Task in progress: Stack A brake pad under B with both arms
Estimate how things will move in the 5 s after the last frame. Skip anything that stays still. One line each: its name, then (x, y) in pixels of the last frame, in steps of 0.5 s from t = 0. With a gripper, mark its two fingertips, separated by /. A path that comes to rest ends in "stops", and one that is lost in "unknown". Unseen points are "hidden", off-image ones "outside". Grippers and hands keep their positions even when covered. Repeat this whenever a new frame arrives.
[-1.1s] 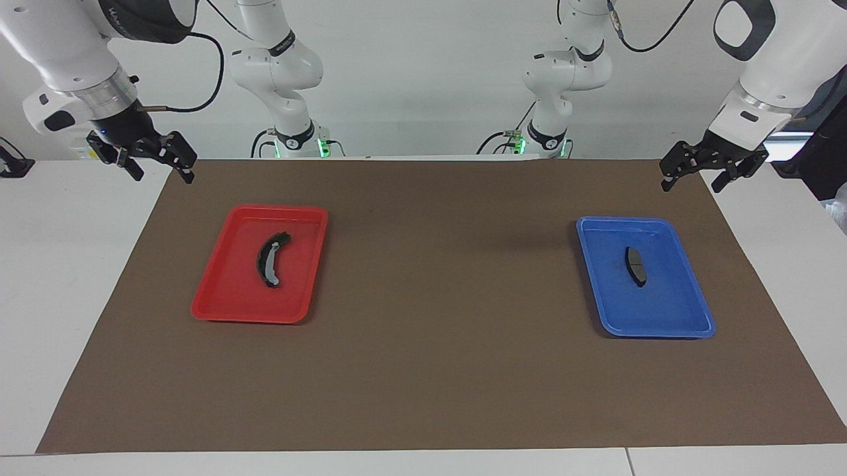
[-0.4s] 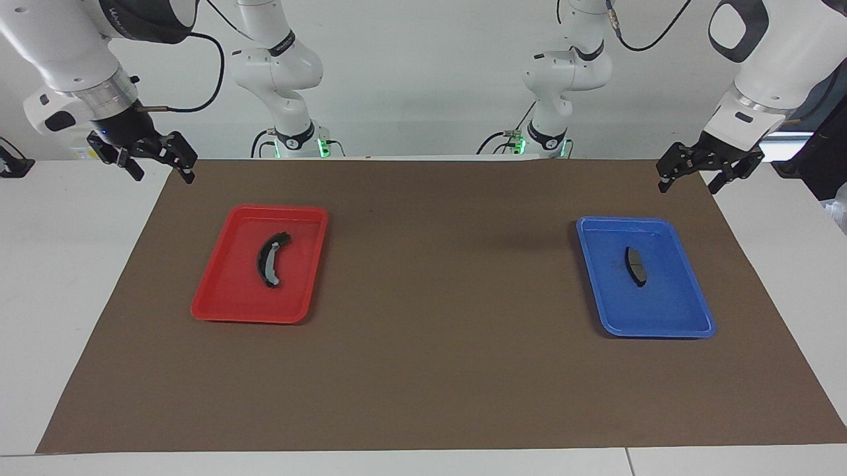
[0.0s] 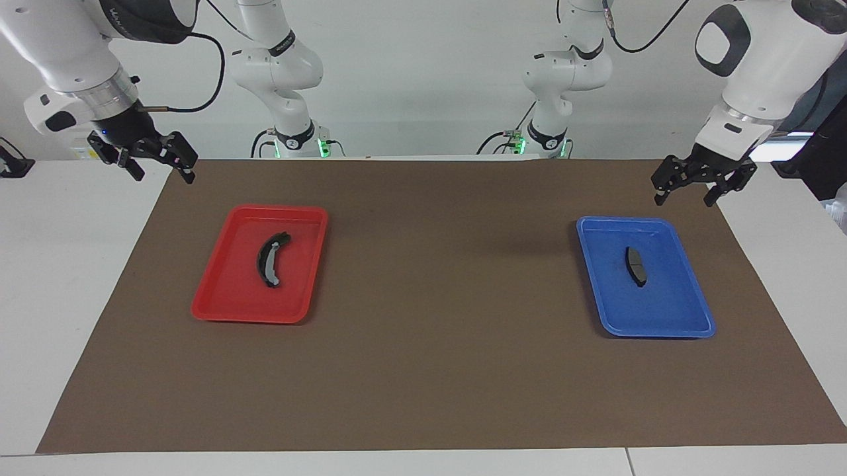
small dark brake pad: (635, 266) (635, 266) (635, 266) (635, 266) (636, 266) (625, 265) (563, 260) (488, 259) (461, 269) (454, 274) (454, 274)
long curved black-and-grey brake pad: (271, 259) (271, 259) (271, 259) (271, 259) (271, 259) (271, 259) (271, 259) (271, 259) (258, 257) (250, 254) (274, 249)
robot's left gripper: (663, 201)/(710, 202) (644, 238)/(684, 237) (627, 267)/(662, 267) (624, 273)/(657, 273) (627, 273)/(654, 273) (635, 272)/(650, 272) (575, 268)/(590, 267) (477, 267)/(492, 265) (453, 280)/(468, 277) (441, 283)/(470, 279) (515, 273)/(551, 270)
robot's right gripper: (141, 177)/(188, 179) (145, 178)/(191, 181) (161, 191)/(207, 192) (190, 216)/(233, 216) (234, 259)/(273, 258) (247, 265)/(282, 263) (254, 263)/(280, 261) (259, 263)/(275, 262) (248, 260)/(265, 259) (239, 255)/(257, 254) (265, 248)/(283, 247)

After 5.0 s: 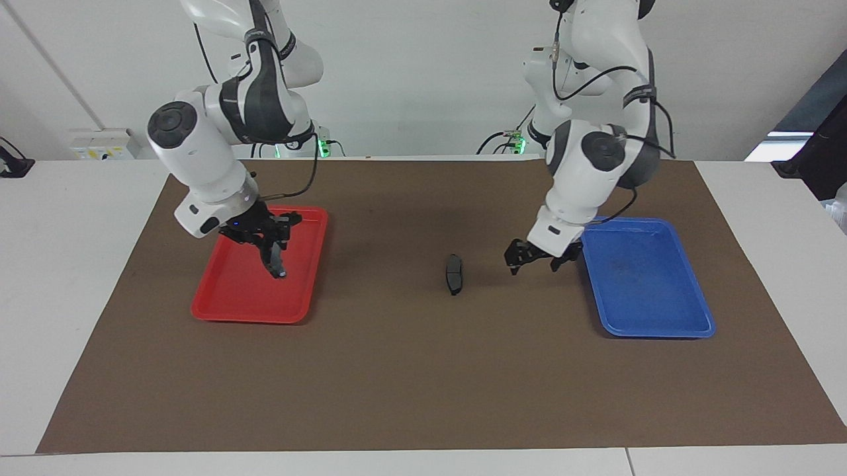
long curved black-and-grey brake pad: (274, 249) (391, 248) (452, 269) stops
robot's left gripper: (516, 273)/(553, 269) (632, 243)/(669, 241) (666, 176)/(707, 174) (662, 165)/(704, 163) stops
robot's right gripper: (266, 248)/(284, 247) (382, 242)/(401, 243) (444, 272)/(460, 273) (438, 275)/(454, 276) (435, 273)/(450, 272) (437, 270)/(453, 270) (438, 269)/(454, 268) (431, 264)/(466, 262) (351, 261)/(392, 265) (197, 231)/(241, 236) (147, 186)/(193, 188)

